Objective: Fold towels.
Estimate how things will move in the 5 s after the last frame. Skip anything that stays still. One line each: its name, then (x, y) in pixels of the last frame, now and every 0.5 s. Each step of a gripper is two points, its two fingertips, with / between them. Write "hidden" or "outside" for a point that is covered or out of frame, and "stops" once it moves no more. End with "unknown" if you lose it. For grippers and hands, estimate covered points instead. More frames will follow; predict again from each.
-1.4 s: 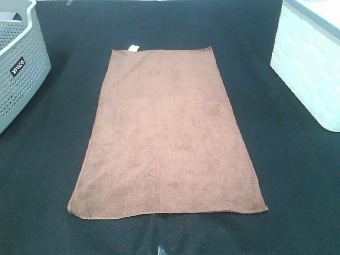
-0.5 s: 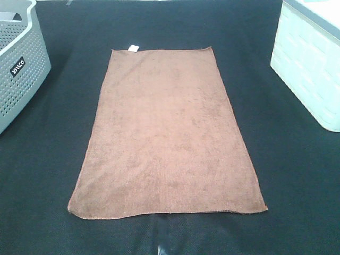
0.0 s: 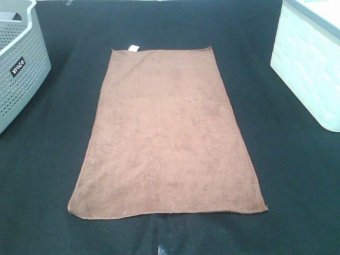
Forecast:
left gripper: outside outside outside outside outside outside outside outside outside (71, 166)/(40, 185) (83, 171)/(62, 185)
right gripper: outside outside outside outside outside outside outside outside outside (265, 160)/(303, 173) (251, 168)/(285, 179)

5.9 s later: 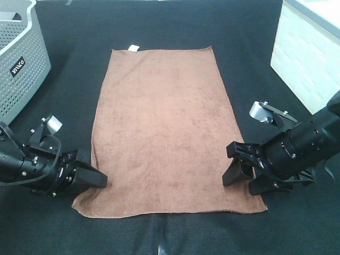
brown towel: (166, 140) (166, 140) (166, 140) (166, 140) (166, 140) (167, 139) (165, 143) (160, 158) (158, 153) (158, 122) (159, 99)
left gripper: (107, 180)/(105, 186) (107, 180)/(105, 186) (107, 180)/(105, 186) (107, 180)/(105, 187) (105, 183)/(103, 190) (103, 188)/(101, 195) (91, 193)/(88, 200) (67, 207)/(64, 215) (60, 195)/(57, 202) (78, 121)/(75, 125) (93, 68)/(91, 71)
right gripper: (224, 182)/(251, 191) (228, 182)/(256, 191) (232, 183)/(261, 191) (236, 184)/(265, 190) (236, 187)/(250, 193) (235, 188)/(239, 193) (238, 188)/(241, 193) (248, 211)/(252, 218) (244, 193)/(248, 199) (220, 109)/(223, 113) (210, 55)/(213, 58)

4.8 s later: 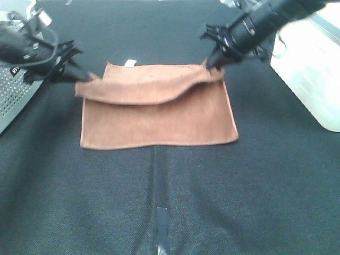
brown towel: (158, 107) (160, 88) (161, 95) (161, 96) (161, 96) (161, 96) (161, 96) (161, 96) (161, 96) (164, 96) (161, 104)
left gripper: (90, 78)/(88, 81) (98, 55)/(96, 59) (113, 57)/(110, 61) (118, 56)/(99, 64) (114, 60)/(95, 75) (107, 65)/(87, 80) (100, 88)/(77, 104) (104, 97)/(80, 112) (119, 104)/(93, 116) (119, 115)/(112, 118) (108, 124)/(104, 126)
right gripper: (207, 65)/(210, 67) (213, 44)/(216, 46) (209, 62)/(212, 64) (202, 54)/(228, 58) (205, 66)/(233, 72) (210, 68)/(238, 75) (222, 86)/(249, 97) (221, 100)/(248, 111) (215, 105)/(236, 116) (216, 110)/(222, 114) (220, 120)/(224, 122)

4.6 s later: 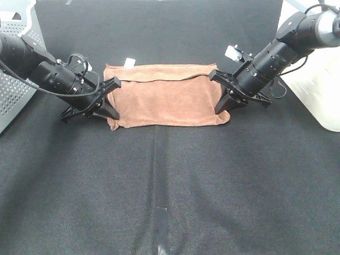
brown towel: (165, 96) (161, 107) (157, 117) (154, 96) (153, 97) (152, 98) (153, 99) (153, 99) (146, 95) (146, 90) (165, 92)
left gripper: (119, 117)/(116, 119) (105, 126)/(101, 127) (90, 134)/(87, 136) (96, 83)/(93, 84) (103, 79)/(89, 86) (108, 80)/(82, 90) (113, 87)/(84, 95) (111, 95)/(93, 98) (98, 83)/(94, 84) (122, 61)/(118, 62) (173, 62)/(159, 72)
right gripper: (216, 111)/(219, 113) (222, 122)/(225, 124) (227, 133)/(231, 135) (219, 83)/(222, 85) (209, 84)/(223, 92) (203, 86)/(227, 96) (202, 84)/(229, 94) (202, 85)/(230, 94) (203, 82)/(231, 92) (206, 70)/(234, 80) (208, 65)/(238, 75)

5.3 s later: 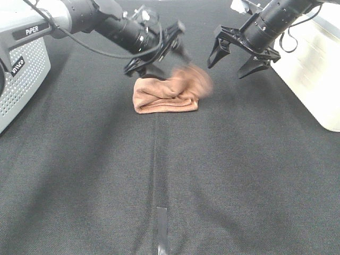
left gripper: (190, 60)/(166, 78) (171, 19)/(143, 38) (133, 12)/(108, 30) (129, 13)/(103, 29) (126, 13)/(99, 28) outside outside outside outside outside outside
right gripper: (209, 67)/(239, 78) (181, 49)/(206, 69) (143, 61)/(165, 82) (171, 69)/(193, 88) (202, 70)/(227, 84) (238, 48)/(274, 56) (266, 25)/(293, 55) outside outside outside outside

